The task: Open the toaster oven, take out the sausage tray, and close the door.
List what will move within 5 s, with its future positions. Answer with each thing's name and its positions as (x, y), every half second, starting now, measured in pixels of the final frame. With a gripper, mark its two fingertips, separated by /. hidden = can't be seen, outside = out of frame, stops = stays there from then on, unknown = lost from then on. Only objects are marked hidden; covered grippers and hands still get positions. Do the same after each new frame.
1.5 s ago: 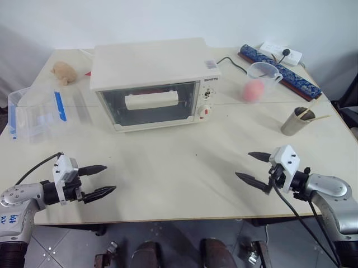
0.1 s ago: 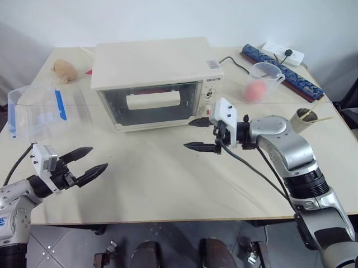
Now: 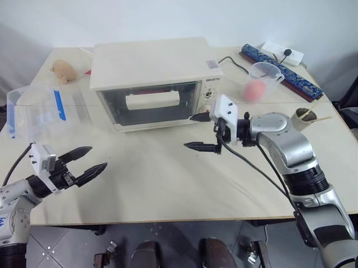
white toaster oven: (156, 83) (151, 83) (145, 84) (142, 84) (143, 85) (147, 85) (154, 85) (156, 85) (156, 85) (153, 85) (140, 87)
glass oven door with white handle: (152, 106) (148, 110) (144, 114) (142, 120) (142, 127) (145, 129) (151, 130) (153, 141) (156, 150) (154, 151) (145, 154)
metal baking tray: hidden hidden hidden (139, 97) (140, 98) (143, 97) (149, 97) (151, 97) (151, 97) (148, 97) (138, 99)
red sausage: (150, 92) (145, 92) (140, 93) (138, 95) (138, 96) (142, 96) (148, 95) (149, 95) (149, 95) (147, 95) (136, 97)
left gripper: (93, 147)/(107, 163) (82, 139)/(98, 155) (72, 132)/(88, 146) (58, 122)/(72, 133) (67, 113)/(70, 116) (86, 115)/(89, 117) (100, 120)/(102, 122) (113, 134)/(115, 136) (121, 152)/(123, 154) (117, 143)/(119, 146) (91, 127)/(107, 143)
right gripper: (190, 118)/(183, 144) (180, 116)/(177, 144) (170, 114)/(170, 143) (164, 119)/(165, 150) (161, 133)/(162, 165) (175, 140)/(175, 170) (194, 148)/(194, 176) (219, 152)/(220, 179) (191, 114)/(184, 143) (158, 95)/(156, 116) (153, 93)/(151, 114)

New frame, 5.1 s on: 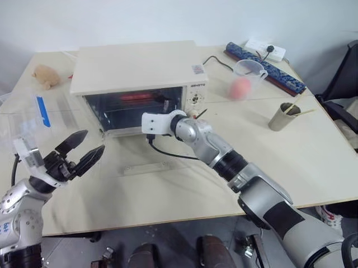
white toaster oven: (139, 87) (139, 87) (138, 87) (137, 87) (137, 87) (137, 87) (137, 87) (137, 87) (142, 86) (149, 85) (151, 85)
glass oven door with white handle: (144, 154) (144, 154) (143, 155) (143, 155) (143, 155) (143, 155) (143, 155) (143, 155) (147, 153) (151, 152) (152, 151)
metal baking tray: (137, 99) (136, 99) (136, 99) (135, 99) (135, 100) (136, 105) (137, 115) (138, 124) (139, 132) (138, 147) (139, 151)
red sausage: (136, 97) (135, 97) (134, 97) (134, 98) (135, 98) (135, 105) (136, 116) (136, 127) (137, 136) (135, 151) (137, 155)
left gripper: (88, 130)/(105, 145) (92, 129)/(108, 143) (95, 128)/(112, 142) (98, 128)/(115, 141) (99, 128)/(116, 141) (96, 126)/(112, 139) (90, 125)/(105, 137) (84, 123)/(98, 135) (74, 131)/(90, 142) (92, 149)/(102, 154) (106, 159)/(111, 160)
right gripper: (152, 94)/(150, 114) (152, 96)/(151, 113) (152, 98)/(151, 112) (151, 100)/(151, 108) (151, 102)/(151, 105) (152, 109)/(153, 112) (154, 120)/(154, 123) (155, 131)/(156, 135) (156, 142)/(158, 144) (159, 153)/(160, 156) (161, 156)/(163, 158)

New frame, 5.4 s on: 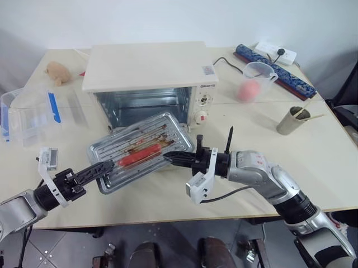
white toaster oven: (150, 85) (150, 85) (150, 85) (150, 85) (154, 85) (156, 85) stops
glass oven door with white handle: (152, 151) (152, 151) (152, 151) (152, 151) (154, 151) (155, 150) (156, 150) (157, 150) (156, 150) (154, 140) (154, 118)
metal baking tray: (140, 152) (140, 152) (143, 157) (145, 160) (141, 165) (132, 161) (115, 164) (83, 183) (46, 193) (48, 193) (91, 183)
red sausage: (139, 155) (140, 157) (142, 159) (147, 162) (149, 167) (146, 165) (138, 168) (113, 180) (78, 185) (76, 184) (117, 180)
left gripper: (112, 162)/(115, 164) (109, 158)/(111, 159) (113, 161)/(115, 162) (119, 166)/(121, 166) (116, 172)/(117, 171) (109, 171)/(111, 170) (96, 180)/(97, 178) (66, 203)/(67, 202) (28, 220)/(29, 219) (32, 220)/(33, 218) (71, 201)/(72, 200)
right gripper: (163, 155)/(164, 157) (164, 159)/(166, 161) (165, 159)/(166, 162) (158, 145)/(164, 176) (170, 142)/(174, 176) (189, 143)/(192, 175) (204, 146)/(204, 173) (201, 154)/(201, 166) (192, 160)/(192, 161) (184, 149)/(184, 150) (180, 122)/(181, 124)

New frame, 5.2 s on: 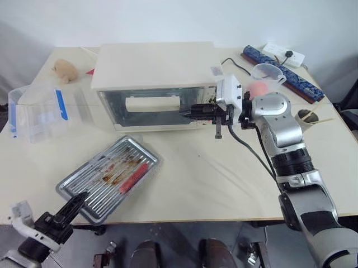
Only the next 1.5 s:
white toaster oven: (158, 85) (160, 85) (163, 85) (166, 84)
metal baking tray: (108, 179) (134, 174) (154, 171) (175, 167)
red sausage: (134, 178) (160, 178) (177, 180) (195, 182)
left gripper: (87, 194)/(88, 192) (110, 179)/(112, 178) (128, 169)/(130, 167) (145, 159)/(149, 157)
right gripper: (179, 111)/(180, 113) (193, 123)/(192, 133) (209, 133)/(208, 152) (226, 143)/(224, 171)

